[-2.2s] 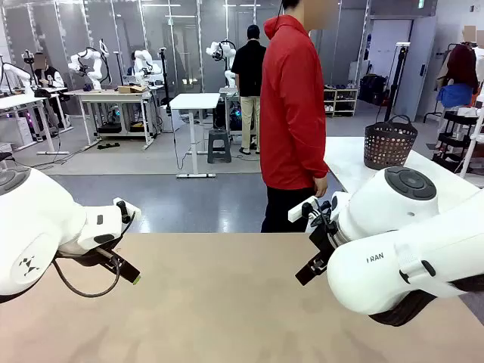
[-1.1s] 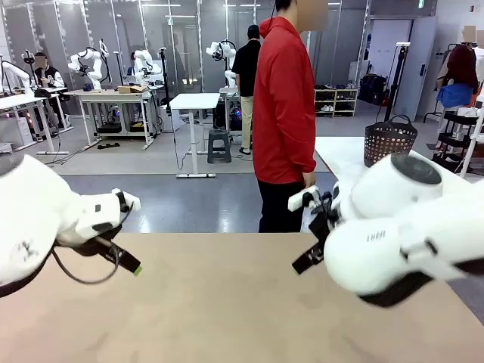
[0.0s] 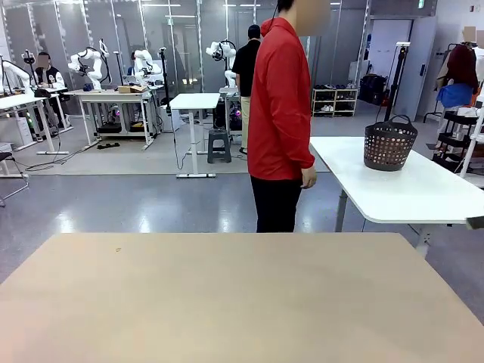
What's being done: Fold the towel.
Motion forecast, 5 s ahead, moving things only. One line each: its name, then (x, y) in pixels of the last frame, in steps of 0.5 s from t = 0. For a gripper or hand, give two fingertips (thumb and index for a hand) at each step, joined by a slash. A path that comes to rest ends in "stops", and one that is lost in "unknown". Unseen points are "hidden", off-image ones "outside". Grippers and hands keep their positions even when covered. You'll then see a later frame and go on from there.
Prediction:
black perforated basket: (389, 145) (389, 145) (389, 145) (358, 150) (319, 161) (294, 180) (326, 196) (355, 222) (355, 222) (358, 223) (361, 225)
pink towel: (388, 150) (388, 150) (388, 150) (358, 155) (319, 166) (293, 184) (325, 201) (353, 227) (355, 204) (308, 180) (231, 231)
hand on the left: (315, 182)/(308, 188) (365, 131)/(366, 138) (381, 132)/(389, 139) (350, 139)/(358, 147) (292, 145)/(300, 155) (260, 147)/(265, 161) (292, 154)/(294, 170) (338, 178)/(351, 185) (342, 191)/(353, 189) (284, 157)/(292, 152) (223, 189)/(224, 191)
hand on the right: outside outside outside (296, 173)/(297, 180) (308, 139)/(314, 144) (303, 146)/(311, 152) (339, 157)/(354, 162) (366, 179)/(383, 189) (366, 180)/(383, 190) (368, 180)/(386, 189) (368, 179)/(391, 186)
robot's right gripper: (470, 225)/outside outside stops

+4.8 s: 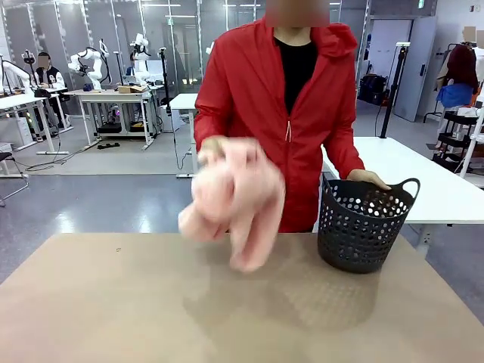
pink towel: (234, 201) (226, 275) (225, 268) (224, 252) (231, 237) (234, 239) (226, 245) (219, 225) (219, 223) (219, 219) (223, 216)
hand on the left: (216, 157)/(223, 156) (234, 237)/(225, 244) (220, 211)/(212, 217) (209, 166)/(206, 170) (211, 167)/(208, 174) (197, 203)/(196, 212) (150, 208)/(149, 216) (121, 161)/(122, 172) (119, 161)/(118, 172) (119, 150)/(119, 161) (123, 147)/(123, 157)
hand on the right: (370, 181)/(390, 188) (366, 177)/(392, 181) (281, 161)/(287, 169) (216, 168)/(212, 174) (228, 137)/(223, 144) (255, 146)/(253, 153) (281, 185)/(284, 193) (306, 158)/(303, 170) (306, 154)/(302, 167) (311, 149)/(309, 160) (315, 145)/(313, 157)

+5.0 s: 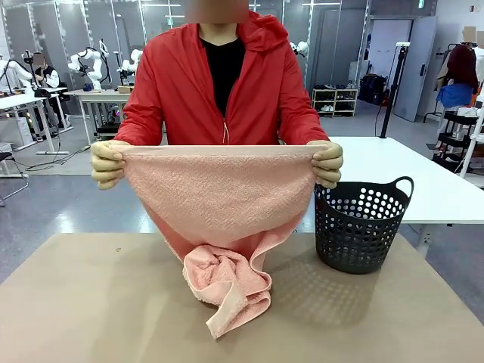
hand on the left: (123, 147)/(123, 157) (129, 143)/(129, 154) (132, 142)/(132, 153) (132, 142)/(132, 153) (133, 142)/(133, 152) (134, 140)/(134, 150) (135, 139)/(135, 150) (135, 139)/(135, 149) (135, 139)/(135, 148) (136, 138)/(135, 147) (149, 166)/(150, 175)
hand on the right: (315, 145)/(313, 157) (320, 143)/(318, 154) (323, 143)/(322, 154) (324, 144)/(322, 155) (325, 144)/(324, 155) (327, 144)/(326, 154) (329, 143)/(328, 152) (330, 142)/(329, 151) (328, 141)/(327, 150) (329, 141)/(329, 148) (315, 166)/(312, 174)
robot's left gripper: outside outside (19, 144)/(38, 102) (17, 140)/(37, 99) (75, 138)/(91, 101) (125, 151)/(139, 118) (143, 165)/(154, 136) (158, 176)/(162, 163) (159, 169)/(160, 166) stops
robot's right gripper: outside (430, 87)/(439, 112) (379, 94)/(384, 128) (384, 89)/(392, 124) (330, 93)/(340, 123) (310, 111)/(320, 138) (310, 136)/(317, 161) (307, 160)/(311, 177) (308, 167)/(310, 176) (309, 171)/(309, 171) (308, 170)/(308, 170)

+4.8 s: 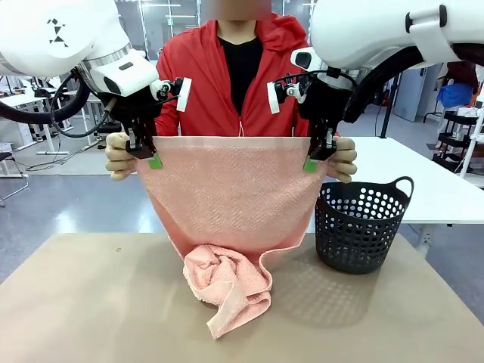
pink towel: (230, 211) (230, 213) (231, 213) (232, 202) (233, 213) (233, 223) (233, 223) (233, 223) (233, 223) (233, 217) (232, 210)
hand on the left: (136, 138)/(134, 147) (168, 208)/(175, 219) (206, 245)/(192, 256) outside outside outside outside outside outside outside outside
hand on the right: (329, 140)/(330, 146) (294, 204)/(287, 216) (266, 240)/(271, 256) outside outside outside outside outside outside outside outside

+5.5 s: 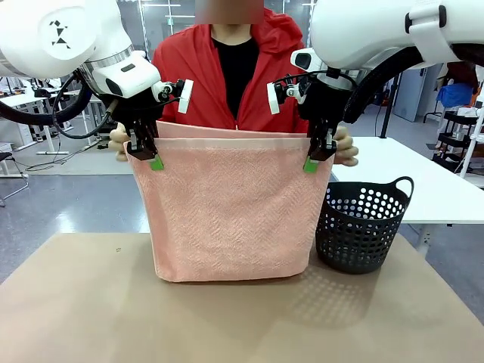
hand on the left: (130, 126)/(129, 138) (132, 132)/(130, 140) (133, 135)/(132, 141) (133, 133)/(132, 139) (137, 129)/(138, 137) (140, 129)/(142, 140) (138, 130)/(136, 140) (137, 129)/(131, 137) (137, 128)/(130, 136) stops
hand on the right: (330, 134)/(335, 138) (328, 137)/(330, 143) (327, 139)/(328, 146) (328, 139)/(329, 146) (327, 132)/(328, 139) (327, 129)/(327, 134) (327, 131)/(327, 135) (328, 130)/(328, 134) (327, 128)/(329, 130) (325, 125)/(328, 127) (324, 124)/(328, 126)
robot's left gripper: (159, 168)/(160, 167) (160, 168)/(160, 167) (160, 168)/(160, 167) (156, 173)/(161, 156) (148, 134)/(152, 111) (140, 127)/(145, 88) (150, 136)/(156, 100) (164, 143)/(170, 112) (163, 154)/(167, 136) (164, 158)/(166, 148) (165, 152)/(165, 151)
robot's right gripper: (308, 170)/(308, 171) (308, 170)/(308, 171) (308, 169)/(308, 170) (307, 162)/(309, 174) (314, 117)/(318, 145) (319, 99)/(324, 135) (311, 110)/(317, 145) (301, 119)/(306, 149) (299, 140)/(303, 159) (297, 148)/(300, 160) (298, 153)/(298, 156)

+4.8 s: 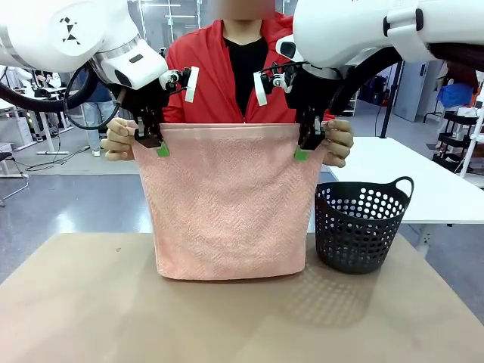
pink towel: (230, 199) (230, 199) (230, 201) (230, 199) (230, 186) (230, 173) (230, 164) (229, 168) (228, 172) stops
hand on the left: (137, 126)/(129, 133) (136, 130)/(132, 140) (138, 173)/(148, 190) (162, 245)/(163, 264) (154, 198)/(154, 214) (146, 151)/(145, 163) (139, 113)/(137, 123) (138, 117)/(135, 124) (137, 121)/(133, 125) stops
hand on the right: (324, 124)/(327, 126) (323, 132)/(326, 137) (318, 179)/(316, 195) (304, 237)/(306, 259) (310, 193)/(311, 210) (316, 149)/(315, 162) (321, 114)/(319, 123) (320, 117)/(319, 124) (319, 119)/(320, 125) stops

